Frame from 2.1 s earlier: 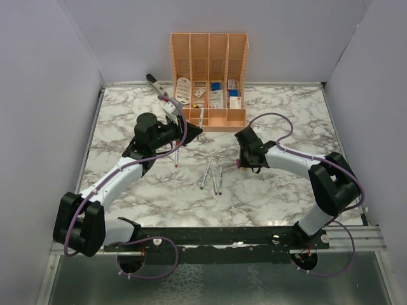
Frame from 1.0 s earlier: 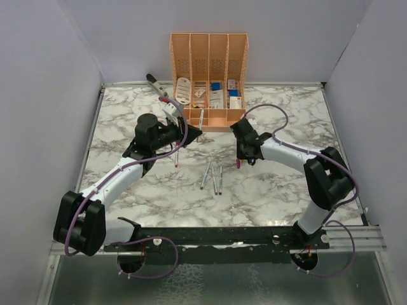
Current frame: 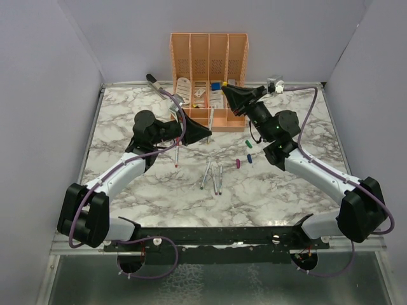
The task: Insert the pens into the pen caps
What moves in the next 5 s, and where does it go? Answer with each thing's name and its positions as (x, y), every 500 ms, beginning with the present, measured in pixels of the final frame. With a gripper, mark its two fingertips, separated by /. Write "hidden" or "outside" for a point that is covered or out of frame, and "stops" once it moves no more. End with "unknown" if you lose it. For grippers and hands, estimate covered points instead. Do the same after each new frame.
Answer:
white pen with yellow end: (211, 125) (211, 124) (211, 123) (211, 123) (210, 123) (209, 123) (208, 120) (206, 116) (203, 114) (195, 105) (188, 106)
yellow pen cap: (225, 85) (219, 89) (216, 95) (214, 97) (212, 99) (211, 101) (208, 100) (204, 98) (199, 98) (192, 89) (185, 91)
robot's left gripper: (211, 130)/(211, 131) (211, 129)/(212, 130) (210, 128)/(211, 129) (210, 127)/(211, 128) (210, 127)/(211, 128) (209, 126)/(210, 127) (208, 124)/(209, 126) (208, 116)/(209, 117) (203, 116)/(204, 117) (198, 111)/(199, 112) (188, 108)/(189, 109)
robot's right gripper: (223, 86)/(225, 85) (218, 89)/(219, 88) (215, 94)/(216, 93) (213, 96)/(214, 96) (213, 97)/(214, 96) (211, 99)/(212, 99) (208, 103)/(209, 102) (199, 100)/(200, 99) (198, 101)/(199, 100) (197, 101)/(198, 100) (192, 111)/(198, 106)

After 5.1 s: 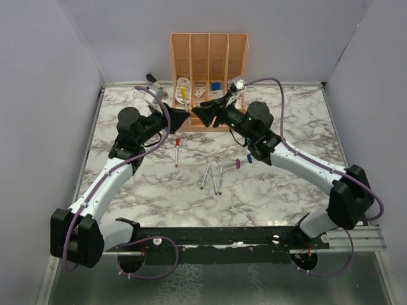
white pen with yellow end: (186, 107) (183, 129) (186, 144) (188, 151) (187, 153) stops
yellow pen cap: (183, 91) (183, 114) (187, 130) (189, 137) (188, 140) (187, 141) (188, 141) hidden hidden hidden hidden
robot's left gripper: (187, 111)/(188, 112) (183, 137)/(185, 137) (185, 148)/(186, 148) (190, 156)/(191, 156) (186, 157)/(188, 157) (185, 157)/(187, 156) (183, 154)/(190, 153) (187, 140)/(194, 141) (200, 156)/(206, 159) (201, 164)/(206, 167) (203, 171)/(209, 175)
robot's right gripper: (194, 107)/(201, 103) (222, 89)/(232, 86) (223, 94)/(233, 92) (223, 96)/(233, 93) (224, 99)/(233, 96) (224, 101)/(234, 98) (223, 104)/(233, 102) (227, 105)/(250, 105) (255, 99)/(275, 109) (256, 103)/(276, 112) (251, 107)/(272, 114)

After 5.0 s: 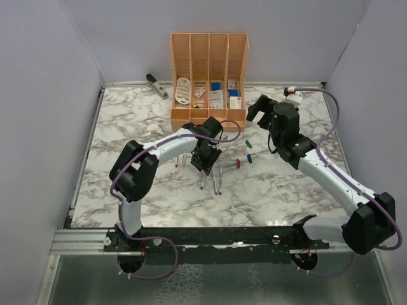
white pen with green end: (205, 175) (207, 175) (206, 175) (200, 173) (198, 172) (197, 163) (197, 147) (201, 127) (209, 126) (210, 131) (211, 135)
robot's left gripper: (203, 172)/(209, 175) (206, 175)/(212, 177) (204, 174)/(207, 176) (196, 173)/(200, 175) (196, 173)/(198, 174) (197, 174)/(197, 174) (198, 148)/(198, 148) (203, 127)/(203, 127) (211, 127)/(211, 127) (213, 135)/(213, 136) (213, 136)/(213, 137)
robot's right gripper: (251, 107)/(272, 114) (249, 106)/(270, 111) (247, 106)/(269, 112) (246, 107)/(268, 112) (246, 107)/(267, 112) (246, 107)/(267, 113) (246, 110)/(266, 114) (242, 131)/(261, 133) (243, 139)/(258, 139) (244, 145)/(255, 144) (245, 143)/(253, 142)

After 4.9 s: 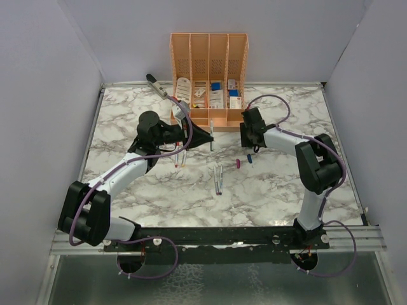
white pen with green end: (211, 135) (211, 135) (210, 134) (212, 134) (219, 135) (222, 136) (225, 136) stops
green pen cap: hidden hidden hidden hidden (233, 99) (233, 103) (231, 107) stops
robot's left gripper: (213, 136)/(213, 137) (212, 136)/(212, 136) (210, 135)/(211, 135) (210, 135)/(211, 136) (222, 136)/(222, 137) (223, 136)/(224, 137) (228, 139)/(228, 140) stops
robot's right gripper: (245, 143)/(254, 142) (246, 144)/(248, 144) (243, 144)/(245, 144) (237, 103)/(239, 103) (233, 101)/(234, 100) (234, 103)/(235, 102) (231, 107)/(232, 106) stops

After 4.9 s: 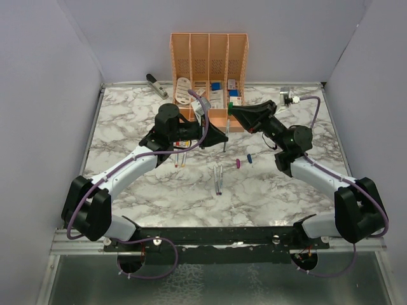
white pen with green end: (226, 135) (226, 135) (226, 134) (226, 133) (226, 130) (228, 127) (227, 125) (221, 128) (202, 137) (194, 145) (194, 152)
robot's left gripper: (228, 137)/(228, 138) (228, 136)/(228, 137) (228, 136)/(228, 136) (228, 136)/(228, 136) (227, 132)/(227, 133) (228, 126)/(228, 127) (228, 124)/(228, 124) (224, 128)/(224, 128) (201, 138)/(202, 138) (194, 151)/(195, 151) (193, 155)/(195, 155)
robot's right gripper: (231, 108)/(231, 107) (230, 108)/(230, 107) (229, 109)/(230, 108) (228, 111)/(229, 110) (227, 114)/(227, 113) (230, 112)/(231, 111) (228, 111)/(229, 110) (227, 113)/(228, 112) (243, 101)/(246, 99) (240, 107)/(243, 105) (238, 109)/(241, 108)

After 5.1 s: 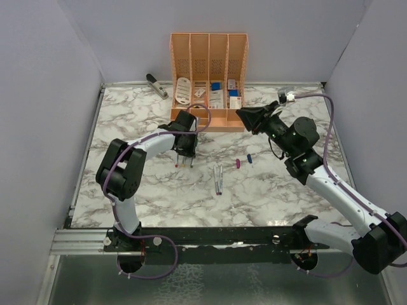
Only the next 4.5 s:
white pen with magenta end: (216, 180) (216, 180) (216, 180) (216, 180) (216, 180) (216, 180) (216, 180) (217, 173) (217, 157) (222, 143)
white pen with blue end: (221, 180) (221, 180) (221, 180) (221, 180) (221, 180) (223, 180) (241, 180) (265, 176) (279, 170) hidden
robot's left gripper: (192, 156)/(195, 156) (193, 153)/(196, 154) (200, 154)/(203, 155) (198, 161)/(202, 162) (176, 148)/(180, 148) (176, 150)/(180, 150) (176, 150)/(180, 150) (175, 150)/(179, 150) (180, 146)/(184, 147) (199, 136)/(204, 139)
robot's right gripper: (238, 109)/(241, 108) (236, 110)/(240, 109) (239, 120)/(242, 119) (225, 150)/(228, 149) (212, 169)/(216, 167) (212, 173)/(216, 170) (214, 178)/(218, 175) (213, 176)/(214, 175) (211, 154)/(213, 154) (226, 134)/(227, 134)

